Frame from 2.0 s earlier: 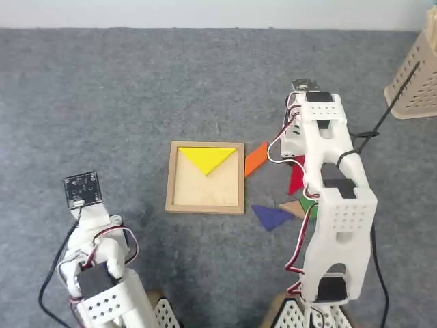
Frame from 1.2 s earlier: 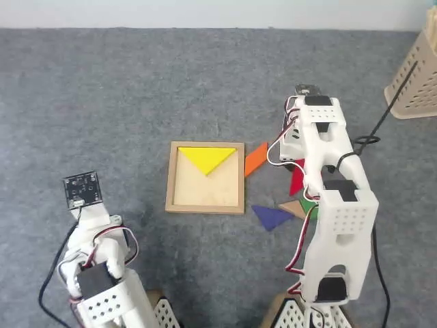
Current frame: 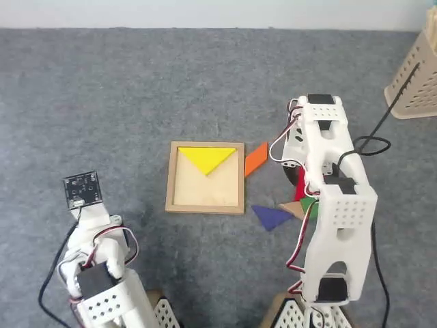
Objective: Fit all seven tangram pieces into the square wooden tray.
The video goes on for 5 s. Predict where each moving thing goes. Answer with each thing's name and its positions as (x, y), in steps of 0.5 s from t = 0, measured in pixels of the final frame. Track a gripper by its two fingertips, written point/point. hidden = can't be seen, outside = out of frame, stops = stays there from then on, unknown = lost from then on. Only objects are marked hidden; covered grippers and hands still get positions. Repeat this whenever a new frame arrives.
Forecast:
red large triangle: (309, 176) (313, 173) (317, 169) (318, 169) (320, 170) (322, 171) (326, 172) (331, 173) hidden hidden (321, 160)
right gripper: (297, 184)/(327, 178) (302, 179)/(331, 171) (307, 173)/(335, 164) (306, 168)/(336, 159) (306, 169)/(337, 161) (309, 169)/(339, 162) (314, 177)/(343, 169) (319, 180)/(348, 174) (312, 174)/(341, 169) (302, 165)/(333, 160) (311, 156)/(339, 151)

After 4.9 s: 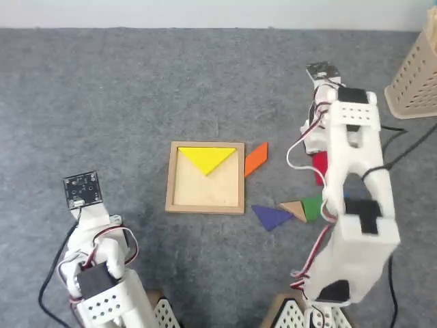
red large triangle: (322, 160) (318, 159) (308, 165) (308, 169) stops
right gripper: (313, 154)/(341, 150) (306, 163)/(333, 156) (296, 168)/(323, 159) (295, 173)/(324, 167) (296, 179)/(325, 173) (296, 178)/(325, 172) (297, 175)/(326, 170) (296, 180)/(325, 173) (296, 182)/(325, 175) (296, 181)/(325, 175) (294, 177)/(323, 171)

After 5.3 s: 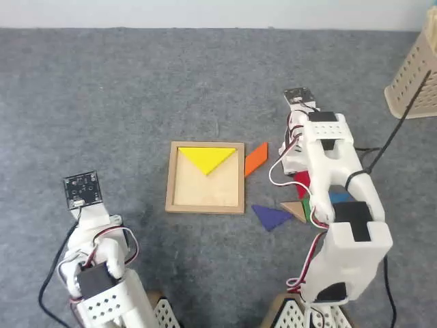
red large triangle: (305, 172) (304, 171) (304, 171) (302, 171) (301, 173) (300, 174) (298, 177) (294, 189) (293, 195) (292, 197) (285, 192)
right gripper: (292, 173)/(321, 167) (291, 167)/(320, 161) (291, 170)/(320, 164) (290, 170)/(319, 164) (289, 169)/(318, 163) (288, 173)/(317, 166) (286, 180)/(315, 173) (283, 181)/(311, 174) (282, 178)/(309, 172) (281, 193)/(309, 187) (273, 193)/(302, 186)

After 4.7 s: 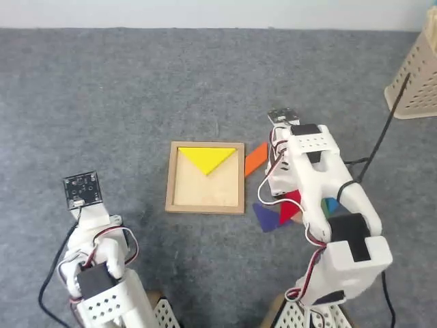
red large triangle: (292, 197) (280, 188) (267, 178) (255, 168) (219, 173) (191, 177) (193, 175) (193, 175) (193, 175) (199, 175) (216, 176)
square wooden tray: (206, 178) (206, 178) (206, 178) (206, 178) (206, 178) (206, 178) (206, 178) (206, 178) (206, 177) (213, 177) (231, 179)
yellow large triangle: (207, 157) (207, 157) (207, 157) (207, 157) (208, 157) (208, 156) hidden (208, 156) (208, 156) (215, 156) (232, 158)
purple medium triangle: (269, 218) (265, 220) (261, 223) (257, 225) (257, 225) (257, 225) hidden (257, 225) (257, 225) (261, 227) (271, 229)
tan small triangle: (297, 216) (290, 219) (283, 222) (277, 225) hidden hidden hidden hidden (277, 225) (279, 227) (285, 231)
green square: (317, 211) (311, 213) (305, 215) (300, 217) hidden hidden hidden (300, 217) stops
right gripper: (281, 199)/(309, 193) (268, 189)/(297, 182) (256, 178)/(284, 171) (244, 168)/(272, 160) (208, 172)/(236, 166) (180, 172)/(209, 169) (191, 157)/(220, 156) (225, 148)/(250, 146) (240, 187)/(257, 182) (244, 187)/(257, 185) (264, 184)/(275, 183)

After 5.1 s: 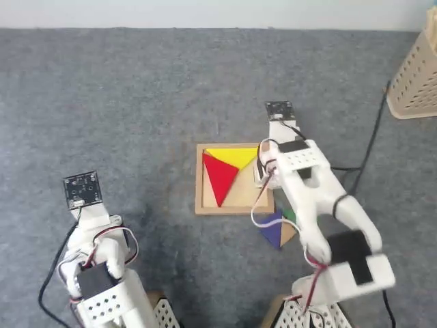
right gripper: (268, 184)/(279, 182) (253, 189)/(263, 186) (238, 194)/(248, 190) (239, 191)/(249, 187) (267, 172)/(280, 169) (276, 158)/(295, 156) (271, 159)/(292, 157) (282, 159)/(304, 159) (293, 143)/(314, 143) (286, 143)/(308, 140) (272, 161)/(293, 152)

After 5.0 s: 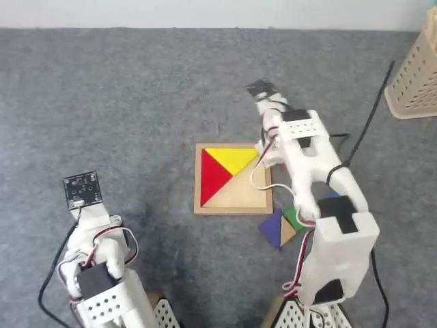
orange parallelogram: (281, 153) (283, 153) (286, 150) (283, 152) (272, 162) (261, 168) (257, 171) stops
right gripper: (272, 161)/(293, 152) (276, 162)/(296, 154) (279, 156)/(296, 149) (276, 156)/(292, 149) (265, 163)/(281, 160) (253, 167)/(269, 166) (248, 167)/(266, 166) (253, 173)/(273, 170) (265, 182)/(284, 177) (286, 190)/(305, 181) (288, 200)/(307, 190)

